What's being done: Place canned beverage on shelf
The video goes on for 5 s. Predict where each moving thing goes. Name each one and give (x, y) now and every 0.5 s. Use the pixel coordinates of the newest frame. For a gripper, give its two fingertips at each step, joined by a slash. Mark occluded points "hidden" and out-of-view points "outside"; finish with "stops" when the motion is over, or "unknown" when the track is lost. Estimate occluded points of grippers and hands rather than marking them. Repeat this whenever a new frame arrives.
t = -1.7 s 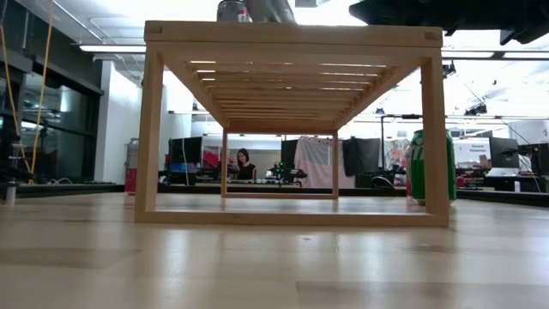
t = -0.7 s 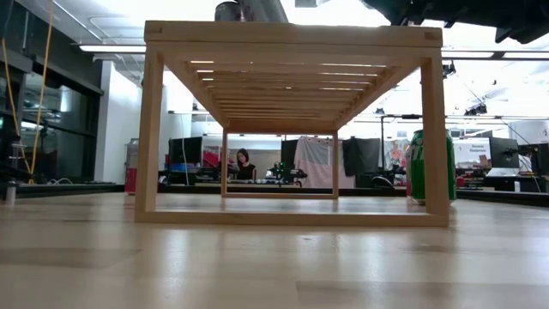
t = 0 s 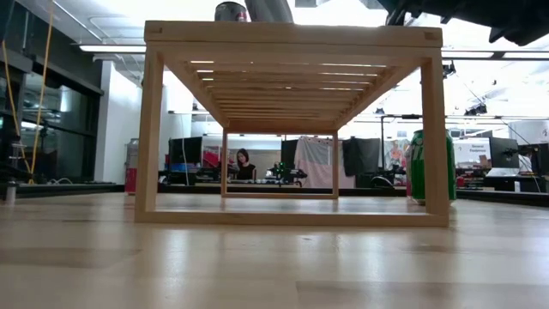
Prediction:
tall silver can with red band: (271, 13) (275, 13) (278, 13) (278, 13) (274, 13) (270, 14) (268, 14) (265, 14) (265, 14) (277, 13) (288, 13)
robot's left gripper: (262, 7)/outside (268, 14)/outside (272, 16)/outside (273, 16)/outside (274, 15)/outside (274, 15)/outside (274, 15)/outside (273, 14)/outside (271, 7)/outside outside (293, 11)/outside
robot's right gripper: outside outside outside outside/(324, 15) (294, 22)/(300, 36) (264, 34)/(274, 44) (264, 32)/(273, 42) (264, 32)/(273, 41) (264, 28)/(272, 38) (280, 22)/(289, 31) (290, 41)/(300, 46)

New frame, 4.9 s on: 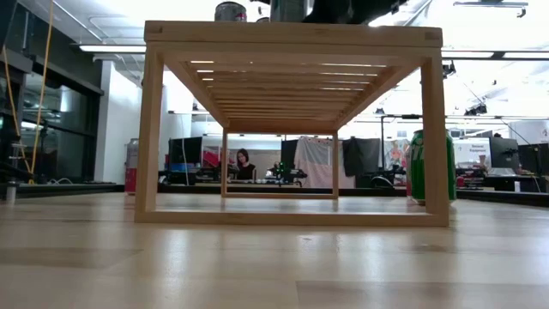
tall silver can with red band: (288, 13) (287, 13) (285, 13) (284, 14) (278, 14) (277, 15) (276, 15) (276, 15) (277, 15) (283, 14) (301, 11)
robot's left gripper: (293, 13)/outside outside outside (288, 14)/outside (280, 24)/(290, 12) (278, 25)/(289, 10) (277, 27)/(288, 14) (278, 26)/(290, 12) (279, 14)/outside (278, 13)/outside outside
robot's right gripper: (290, 41)/(299, 47) (293, 42)/(303, 47) (301, 29)/(307, 34) (325, 28)/(332, 32) (326, 28)/(332, 32) (325, 28)/(332, 32) (325, 28)/(332, 32) (325, 28)/(332, 32) (325, 27)/(332, 32) (325, 27)/(331, 32) (323, 23)/(330, 28)

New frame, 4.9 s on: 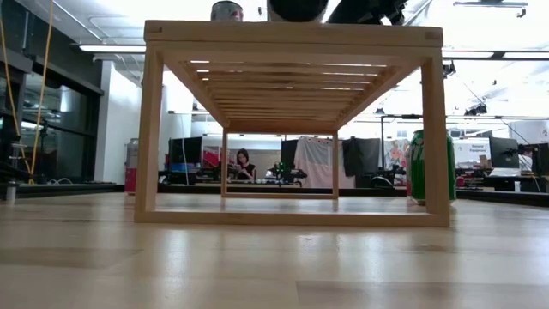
tall silver can with red band: (296, 10) (323, 12) (350, 13) (382, 14) (429, 123) (432, 182) (425, 188) stops
robot's right gripper: (324, 26)/(331, 31) outside outside outside/(359, 2) (373, 47)/(387, 54) (413, 47)/(430, 52) (454, 124)/(470, 125) (437, 144)/(450, 146) (433, 145)/(442, 146) (442, 161)/(459, 159) (439, 163)/(457, 161)

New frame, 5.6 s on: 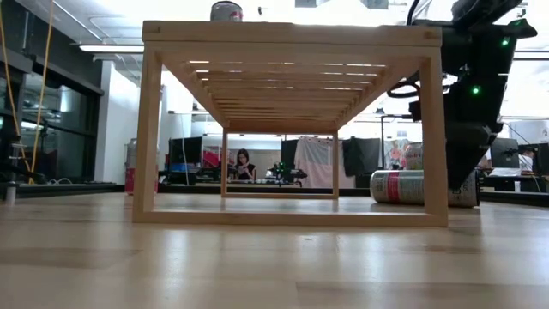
tall silver can with red band: (425, 188) (425, 188) (446, 183) (413, 122) (380, 62) (344, 11) (306, 0) (302, 0) (299, 0) hidden hidden
robot's right gripper: (449, 187)/(461, 176) (447, 193)/(458, 182) (476, 182)/(481, 175) (487, 102)/(491, 98) (441, 44)/(446, 49) (371, 22)/(374, 34) outside/(339, 14) outside/(327, 9) outside/(319, 3) outside/(329, 19) (336, 17)/(346, 30)

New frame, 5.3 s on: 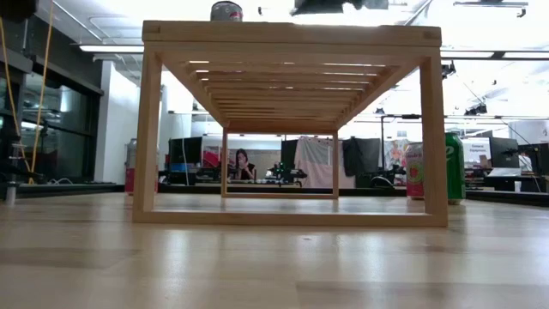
robot's right gripper: outside/(293, 12) outside outside outside outside outside outside/(298, 0) (272, 23)/(292, 30) (258, 30)/(283, 41) (260, 27)/(283, 37) (259, 12)/(278, 23)

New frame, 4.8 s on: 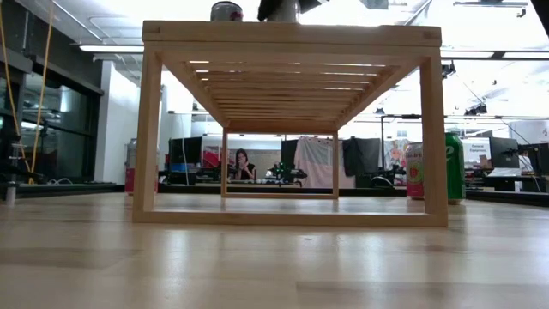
robot's right gripper: (264, 18)/(284, 27) outside/(281, 9) outside outside/(294, 9) outside/(285, 17) outside/(286, 3) outside outside/(287, 7) outside/(287, 8) outside/(291, 16) (285, 5)/(287, 21)

